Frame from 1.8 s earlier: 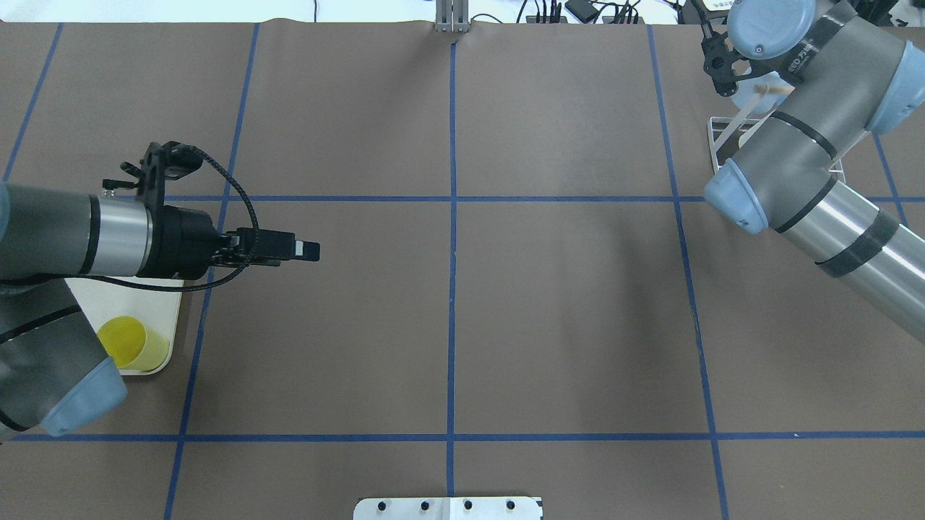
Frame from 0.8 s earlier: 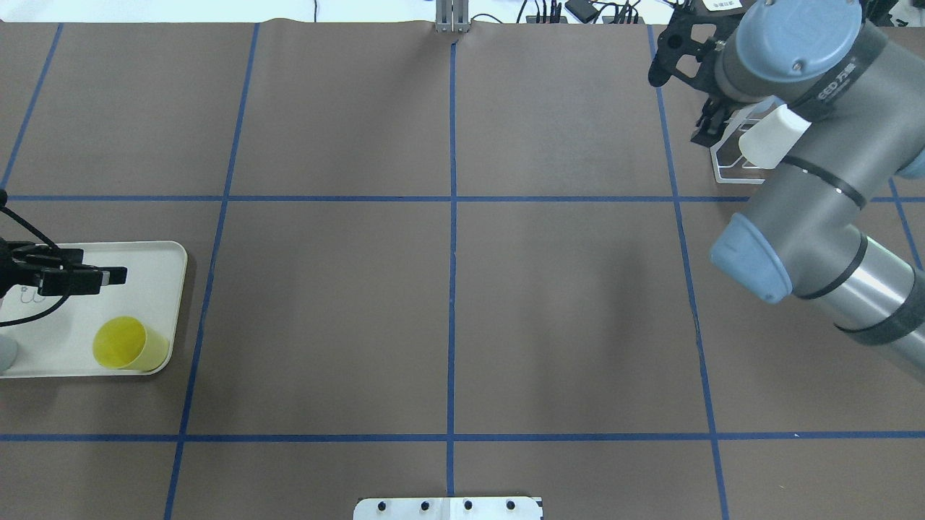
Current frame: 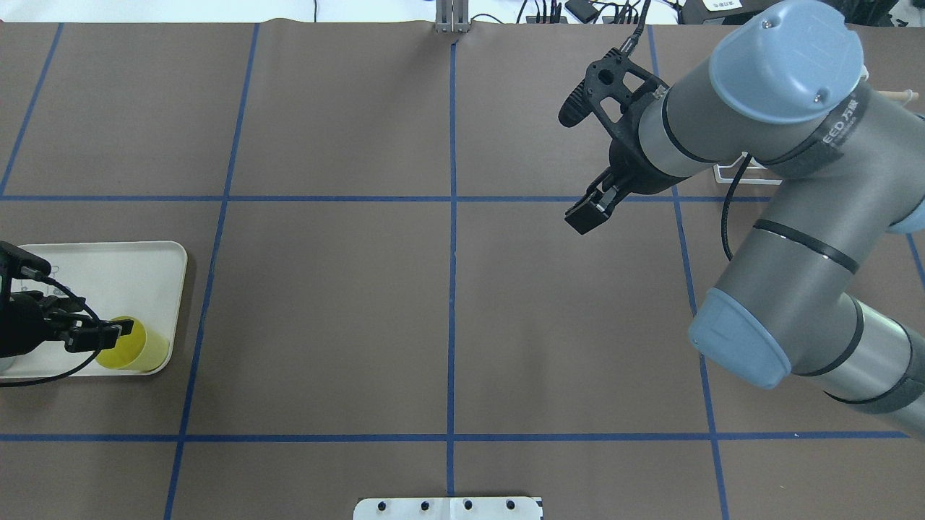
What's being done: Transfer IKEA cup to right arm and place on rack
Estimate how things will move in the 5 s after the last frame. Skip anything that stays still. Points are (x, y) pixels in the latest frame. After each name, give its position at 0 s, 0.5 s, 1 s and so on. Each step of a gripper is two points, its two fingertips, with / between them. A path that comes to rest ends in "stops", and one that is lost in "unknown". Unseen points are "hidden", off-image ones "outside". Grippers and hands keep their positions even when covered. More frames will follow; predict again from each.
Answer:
yellow cup: (132, 344) (135, 340) (133, 330) (142, 291) (206, 275) (307, 255) (377, 244) (393, 251) (406, 263) stops
robot's left gripper: (87, 303)/(131, 324) (111, 315)/(126, 322) (112, 313)/(114, 313) (116, 271)/(117, 271) (226, 238)/(227, 238) (320, 229)/(321, 228) (347, 231)/(348, 231) (364, 243)/(365, 242) (376, 255)/(377, 255) stops
robot's right gripper: (574, 216)/(614, 167) (570, 224)/(608, 176) (567, 222)/(605, 173) (546, 213)/(585, 166) (486, 233)/(521, 186) (424, 280)/(458, 225) (407, 310)/(438, 250) (409, 317)/(438, 255) (408, 316)/(436, 251) (407, 314)/(435, 251) (409, 305)/(429, 257)

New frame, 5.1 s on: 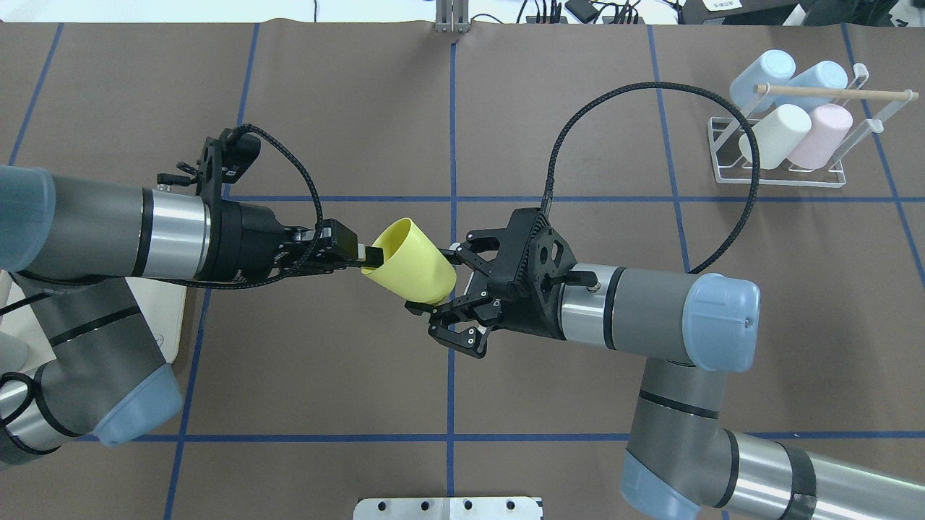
yellow cup: (410, 263) (427, 263) (469, 252) (546, 230) (755, 172) (864, 141) (913, 116) (923, 102) (921, 116) (912, 123) (905, 120)
robot's left gripper: (379, 257)/(380, 256) (360, 252)/(384, 240) (290, 240)/(326, 234) (238, 227)/(273, 229) stops
robot's right gripper: (409, 304)/(429, 258) (419, 305)/(439, 259) (476, 290)/(494, 248) (593, 242)/(613, 206) (773, 200)/(788, 158) outside outside outside outside outside outside/(916, 76)

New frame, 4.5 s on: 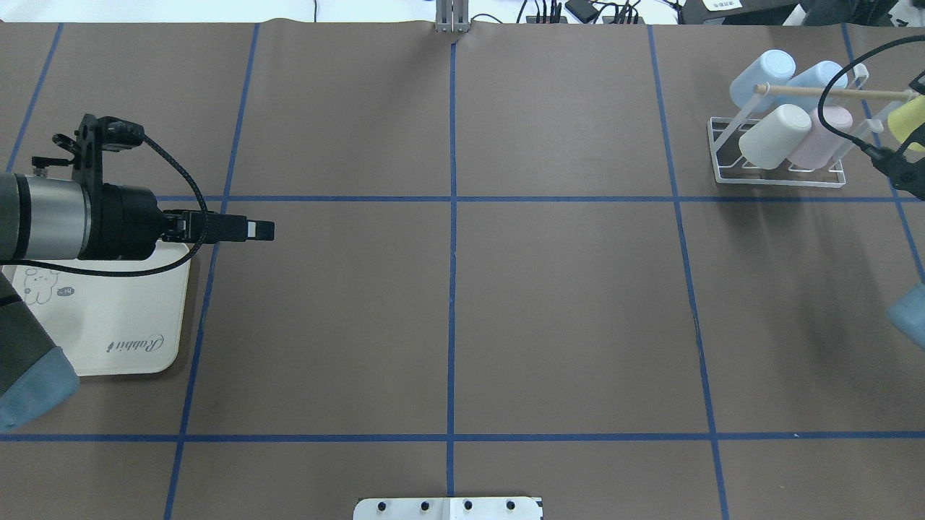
yellow cup: (912, 123) (905, 120) (898, 116) (891, 113) (886, 115) (882, 117) (881, 117) (879, 119) (873, 128) (867, 137) (864, 143)
robot's left gripper: (236, 229)/(272, 231) (236, 229)/(272, 231) (237, 229)/(273, 231) (237, 229)/(273, 231) (237, 229)/(273, 231) (236, 229)/(272, 231) (237, 229)/(273, 231) (237, 229)/(273, 232) (238, 229)/(273, 231) (228, 230)/(263, 233) (114, 219)/(153, 236)
robot's right gripper: outside outside/(916, 75) outside/(912, 76) outside/(906, 82) outside/(900, 88) outside/(897, 90) outside/(896, 90) outside/(895, 89) outside/(888, 85) outside/(880, 77) (890, 130)/(864, 78)

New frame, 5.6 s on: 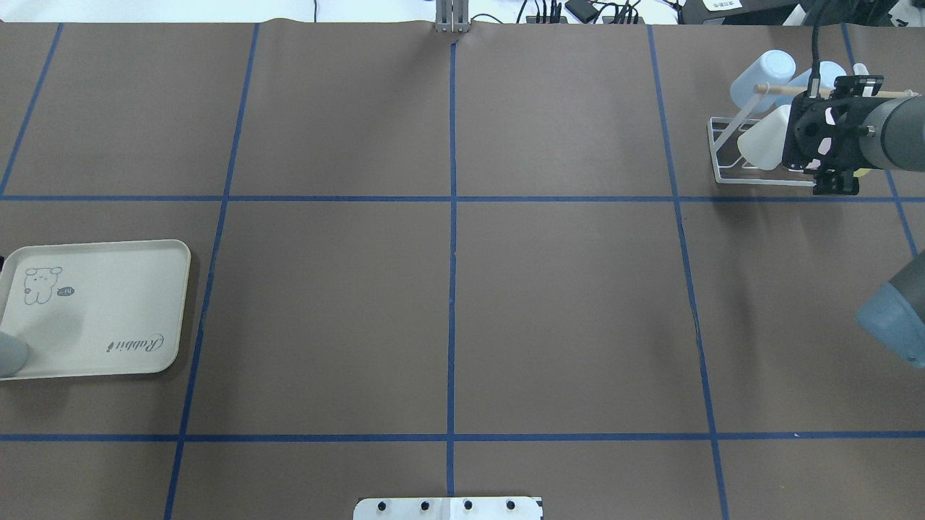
grey cup: (4, 354) (4, 354) (4, 354) (4, 354) (4, 354) (8, 346) (16, 330) (66, 286) (156, 226) (247, 201) (314, 211)
robot's left gripper: outside/(2, 264) outside outside outside outside outside outside (33, 269)/(33, 270) (125, 217)/(125, 217) (235, 191)/(236, 190) (322, 197)/(322, 197)
robot's right gripper: (809, 169)/(821, 108) (748, 191)/(782, 136) (727, 212)/(759, 162) (727, 217)/(758, 167) (728, 219)/(759, 170) (727, 219)/(759, 170) (722, 219)/(754, 169) (695, 228)/(723, 179) (629, 253)/(650, 204) (525, 274)/(547, 220) (447, 294)/(475, 238)

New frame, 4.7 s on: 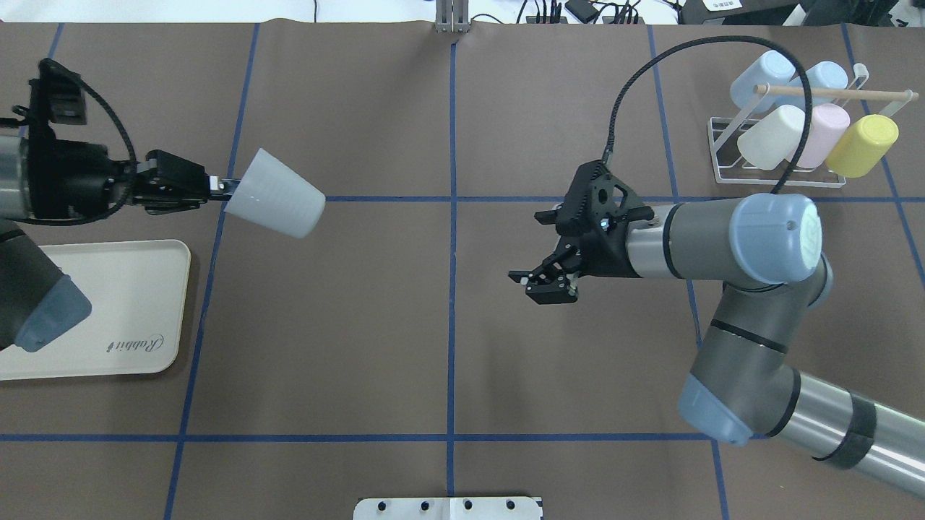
grey cup: (276, 195) (331, 218) (385, 242) (416, 261) (418, 266) (418, 264) (419, 261) (422, 260) (459, 230) (556, 166) (690, 87)
robot's left gripper: (265, 192)/(266, 191) (343, 203)/(344, 202) (377, 238)/(378, 238) (383, 259)/(384, 258) (383, 263)/(384, 263) (383, 264)/(383, 263) (383, 264)/(383, 263) (373, 259)/(386, 249) (301, 226)/(330, 213) (202, 199)/(235, 204) (165, 196)/(201, 208)
robot's right gripper: (494, 278)/(518, 224) (437, 301)/(465, 244) (421, 306)/(451, 248) (419, 305)/(449, 246) (418, 305)/(448, 246) (417, 303)/(445, 247) (417, 297)/(439, 252) (421, 296)/(443, 252) (444, 279)/(467, 237) (549, 198)/(575, 161) (702, 116)/(725, 72)

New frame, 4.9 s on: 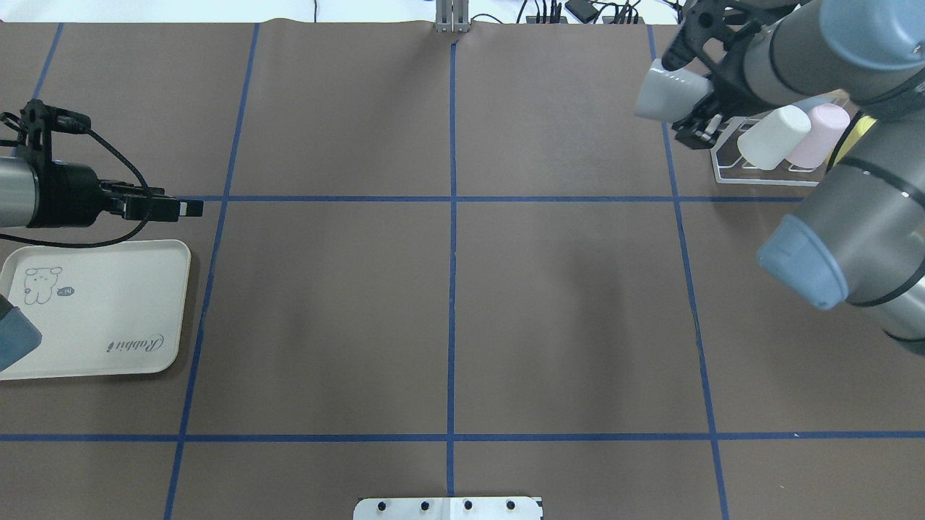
grey cup: (673, 94) (806, 35) hidden hidden hidden hidden hidden hidden hidden hidden hidden
robot's right gripper: (680, 127)/(704, 85) (843, 44)/outside (924, 2)/outside (922, 11)/outside outside outside/(898, 13) outside/(897, 24) (924, 58)/(893, 30) stops

